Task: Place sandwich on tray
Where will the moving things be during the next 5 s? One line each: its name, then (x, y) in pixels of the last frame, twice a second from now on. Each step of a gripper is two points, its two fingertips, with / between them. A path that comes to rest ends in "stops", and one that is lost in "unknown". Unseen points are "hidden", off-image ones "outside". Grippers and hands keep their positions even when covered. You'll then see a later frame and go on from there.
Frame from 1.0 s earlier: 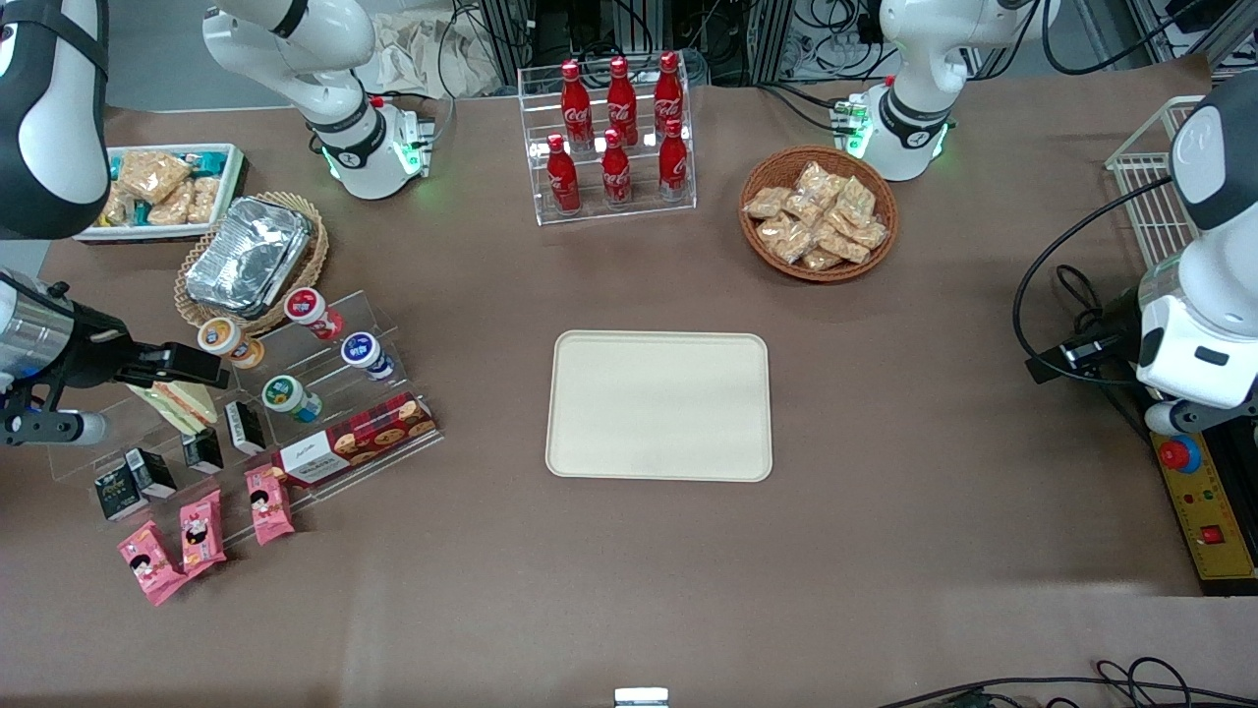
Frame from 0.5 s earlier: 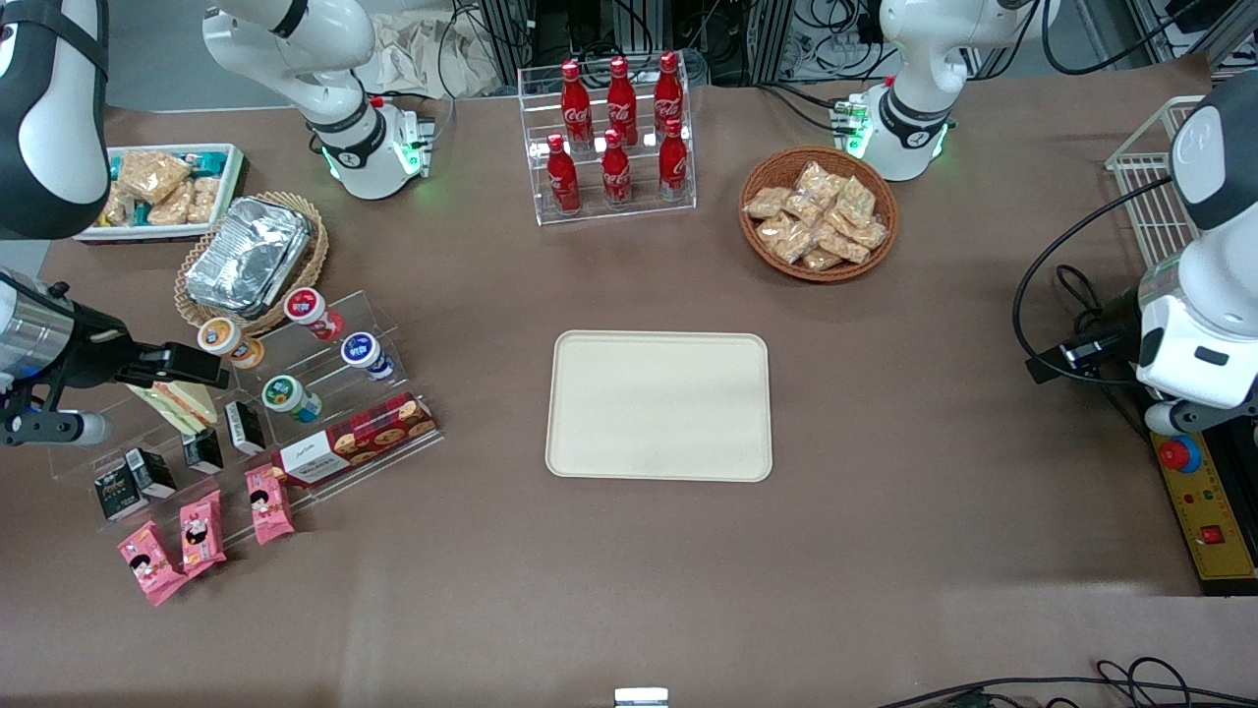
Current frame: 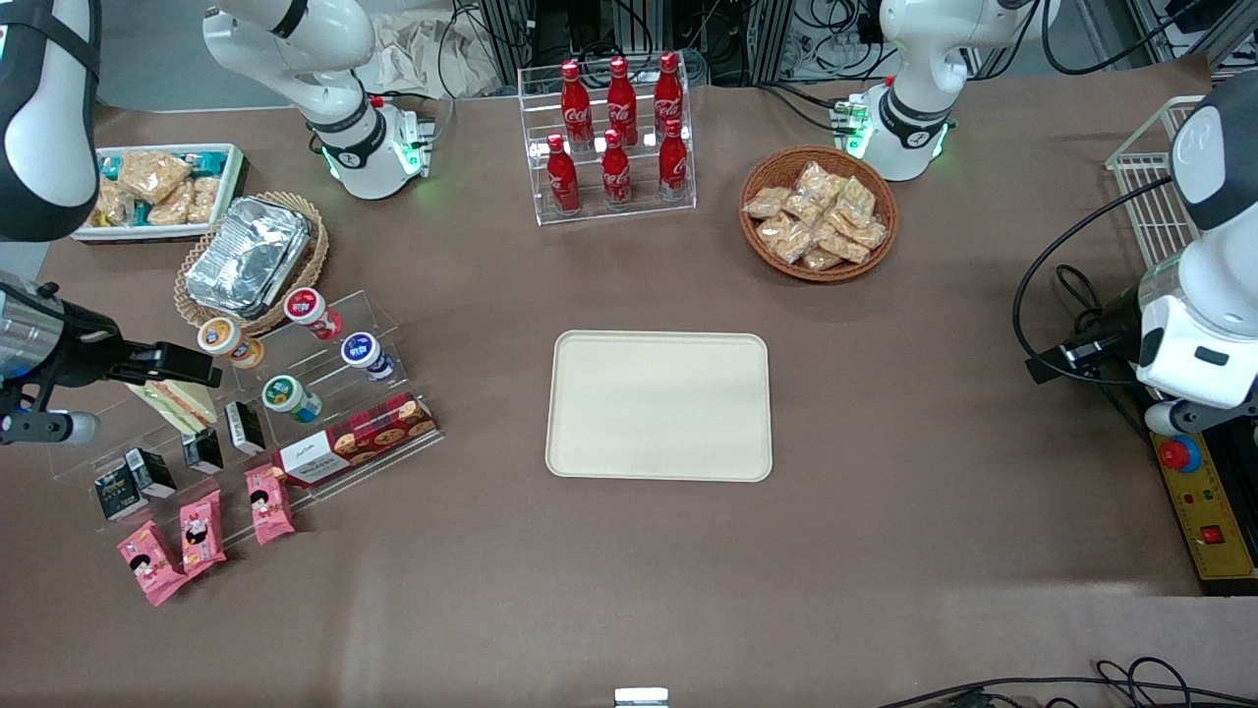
wrapped sandwich: (169, 387) (169, 387) (169, 387) (169, 387) (169, 387) (169, 387) (169, 387) (169, 387) (169, 389) (162, 399) (189, 416)
gripper: (150, 378)/(218, 380) (59, 365)/(127, 356) (68, 359)/(135, 344) (116, 360)/(178, 341) (117, 380)/(176, 351) (107, 398)/(160, 361) (109, 401)/(160, 361) (127, 399)/(174, 361) (145, 391)/(173, 367) (142, 390)/(153, 381) (138, 409)/(150, 398)

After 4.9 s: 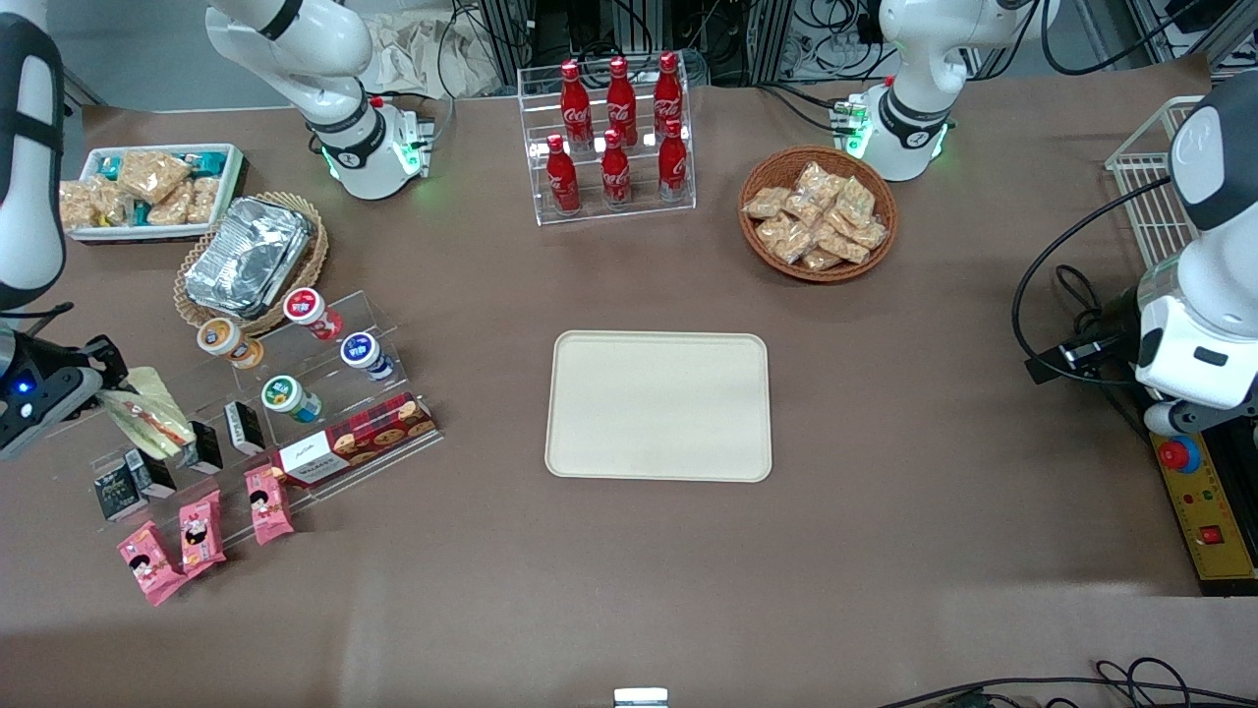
wrapped sandwich: (145, 413) (296, 422) (447, 431) (525, 443) (587, 455) (631, 459) stops
gripper: (122, 401)/(133, 392) (235, 418)/(246, 406) (406, 417)/(416, 403) (535, 454)/(542, 440) (594, 461)/(598, 447) (613, 456)/(616, 442) (622, 457)/(625, 434) (622, 467)/(633, 419) (569, 474)/(595, 420) (424, 461)/(471, 411) (296, 442)/(358, 401)

